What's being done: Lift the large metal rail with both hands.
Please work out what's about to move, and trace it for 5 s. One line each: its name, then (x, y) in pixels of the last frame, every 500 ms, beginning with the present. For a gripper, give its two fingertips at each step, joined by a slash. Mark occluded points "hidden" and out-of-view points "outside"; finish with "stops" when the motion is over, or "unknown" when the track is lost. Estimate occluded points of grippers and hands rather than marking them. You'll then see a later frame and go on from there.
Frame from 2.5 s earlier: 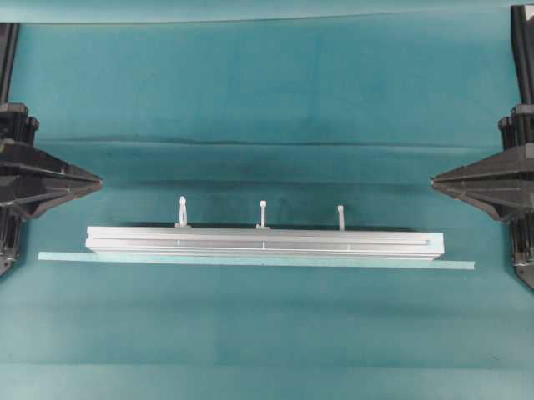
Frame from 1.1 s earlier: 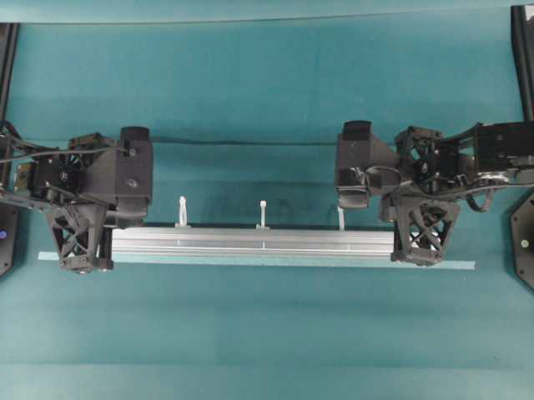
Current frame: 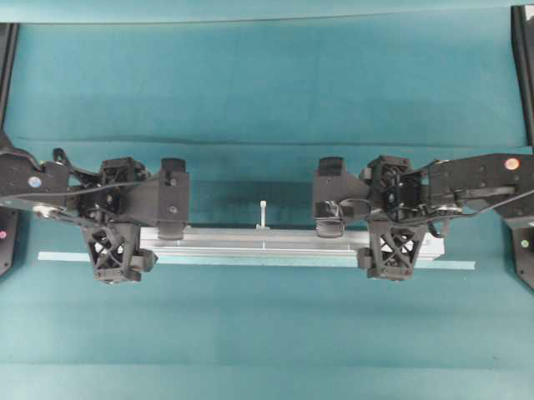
large silver metal rail: (265, 242) (265, 242) (265, 242) (265, 242) (265, 241) (271, 225) (275, 201) (280, 185) (282, 170) (280, 168) (271, 190)
left gripper: (160, 208)/(157, 258) (164, 215)/(162, 257) (168, 223)/(166, 255) (172, 231)/(170, 253) (172, 230)/(170, 251) (169, 214)/(167, 237) (159, 187)/(156, 216) (149, 168)/(147, 200) (139, 150)/(137, 187) (135, 147)/(133, 186) (146, 174)/(144, 207)
right gripper: (363, 210)/(360, 258) (360, 218)/(357, 258) (358, 225)/(355, 258) (355, 234)/(353, 256) (355, 233)/(353, 254) (368, 215)/(367, 240) (388, 189)/(386, 218) (403, 172)/(402, 205) (416, 154)/(414, 192) (415, 154)/(413, 191) (391, 177)/(389, 209)

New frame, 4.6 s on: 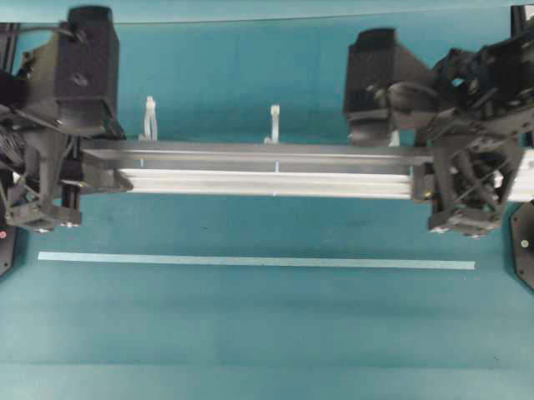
large silver metal rail: (279, 169) (269, 198) (267, 211) (265, 225) (263, 238) stops
left gripper: (134, 148)/(133, 187) (149, 184)/(148, 214) (156, 198)/(154, 226) (162, 212)/(161, 237) (169, 226)/(167, 248) (170, 229)/(168, 251) (171, 230)/(169, 252) (171, 230)/(170, 253) (173, 224)/(171, 258) (166, 211)/(165, 254) (142, 191)/(140, 236)
right gripper: (414, 155)/(411, 193) (383, 185)/(381, 215) (373, 200)/(371, 228) (364, 215)/(362, 240) (355, 229)/(352, 252) (352, 231)/(350, 254) (352, 233)/(350, 254) (354, 232)/(351, 256) (357, 226)/(353, 262) (359, 211)/(356, 259) (369, 184)/(365, 234)

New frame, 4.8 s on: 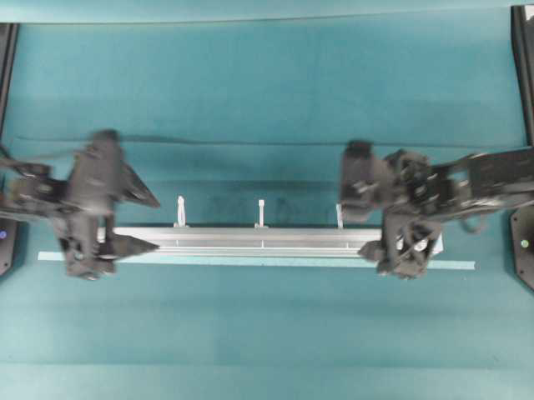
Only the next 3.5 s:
left gripper: (159, 205)/(159, 247) (124, 176)/(120, 224) (105, 159)/(98, 210) (79, 132)/(71, 187) (63, 113)/(54, 171) stops
right gripper: (360, 203)/(358, 252) (378, 164)/(372, 214) (406, 141)/(401, 197) (441, 128)/(440, 186) (464, 119)/(463, 179) stops

